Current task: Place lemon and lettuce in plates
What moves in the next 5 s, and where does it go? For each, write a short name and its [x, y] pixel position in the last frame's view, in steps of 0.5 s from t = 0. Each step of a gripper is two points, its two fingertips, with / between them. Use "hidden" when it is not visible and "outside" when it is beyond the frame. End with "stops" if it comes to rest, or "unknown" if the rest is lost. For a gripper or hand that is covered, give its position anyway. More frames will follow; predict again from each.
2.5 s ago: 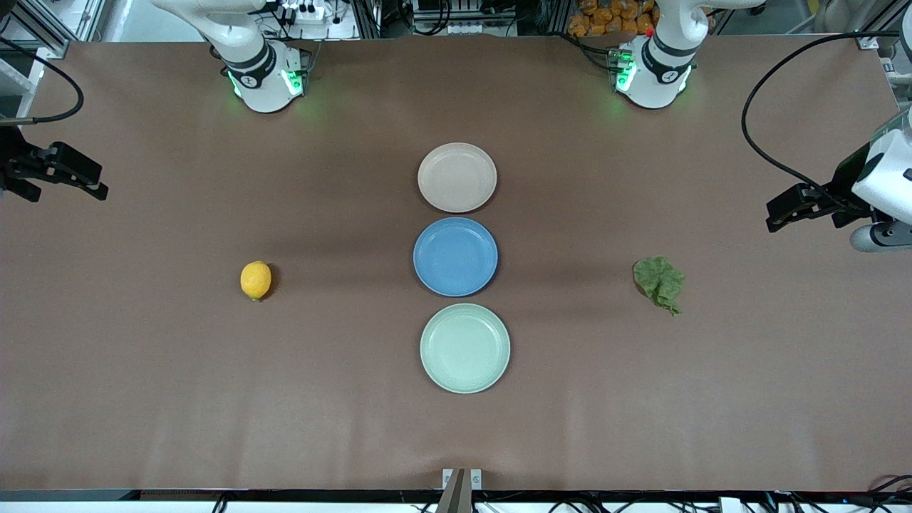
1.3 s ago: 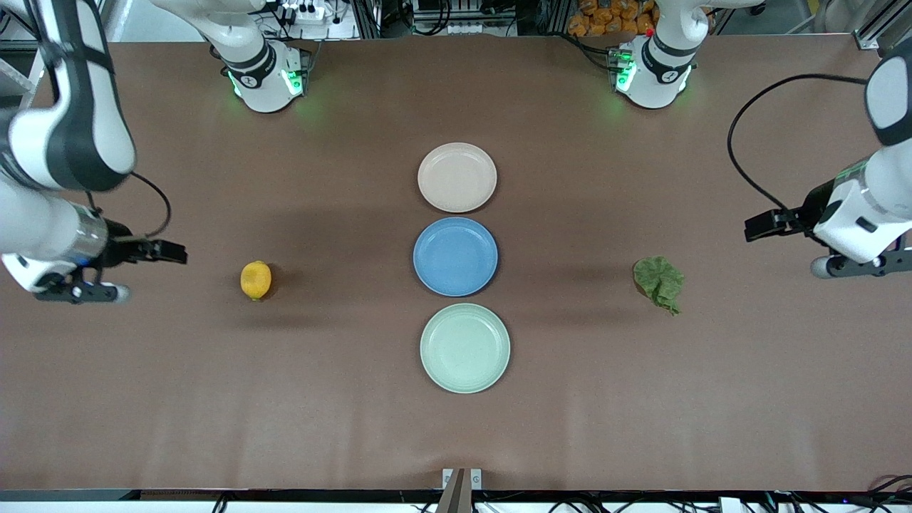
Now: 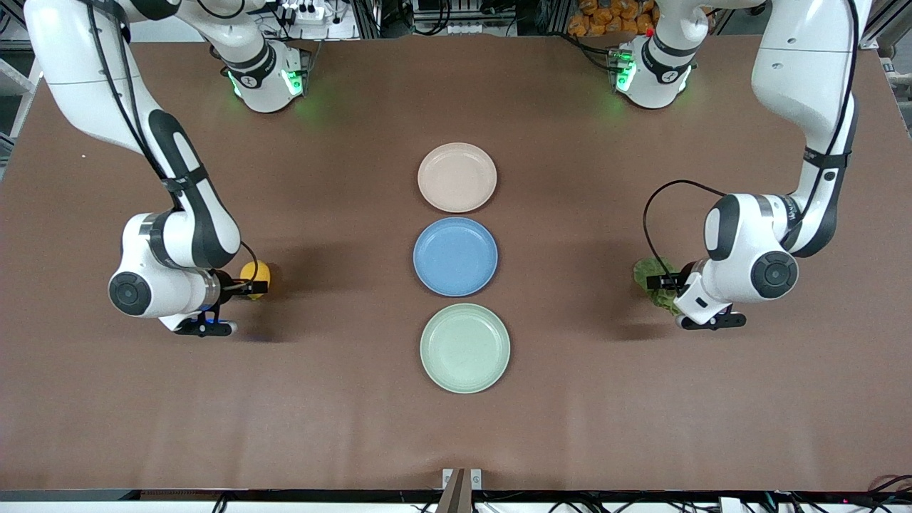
yellow lemon: [256, 279] [255, 279] [254, 276] [296, 252] [384, 209] [427, 177] [440, 170] [440, 177] [439, 185] stops
green lettuce leaf: [658, 282] [658, 282] [658, 279] [660, 281] [660, 285] [656, 291] [647, 299] [618, 303] [590, 306] [553, 313] [511, 323]
robot's left gripper: [653, 283]/[690, 280] [643, 292]/[679, 289] [645, 292]/[672, 290] [652, 292]/[666, 291] [658, 293]/[659, 293] [658, 301]/[659, 301] [644, 308]/[645, 308] [623, 317]/[624, 317] [592, 315]/[593, 315] [552, 323]/[553, 322] [514, 332]/[515, 332]
robot's right gripper: [227, 285]/[263, 286] [235, 283]/[266, 285] [242, 281]/[265, 282] [286, 260]/[310, 260] [377, 218]/[402, 219] [414, 182]/[439, 184] [425, 176]/[448, 180] [429, 179]/[452, 184] [425, 181]/[459, 189] [381, 216]/[418, 226] [290, 273]/[332, 279]

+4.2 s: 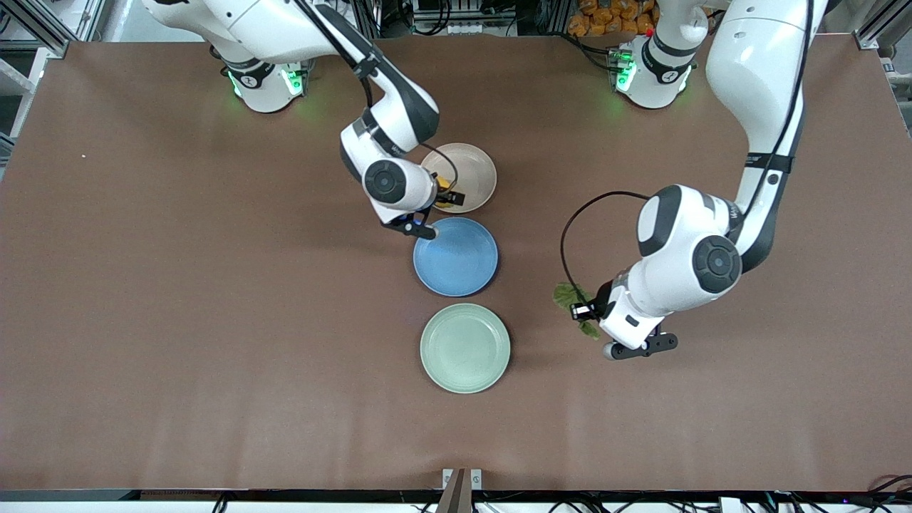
green lettuce leaf: [579, 308] [537, 317] [499, 326] [478, 332] [470, 338] [470, 345] stops
robot's left gripper: [577, 317]/[579, 317] [539, 326]/[540, 325] [500, 338]/[501, 337] [483, 344]/[484, 344] [472, 344]/[473, 343] [466, 351]/[482, 337] [459, 355]/[487, 341] [497, 345]/[536, 334] [587, 322]/[629, 305] [681, 271]/[731, 263] [750, 224]/[809, 224]
robot's right gripper: [419, 188]/[453, 197] [356, 241]/[395, 251] [232, 286]/[278, 285] [152, 273]/[208, 266] [99, 234]/[161, 231] [55, 228]/[117, 230] [50, 214]/[114, 217] [57, 207]/[120, 212] [62, 206]/[125, 209] [65, 211]/[127, 210] [57, 209]/[120, 210]

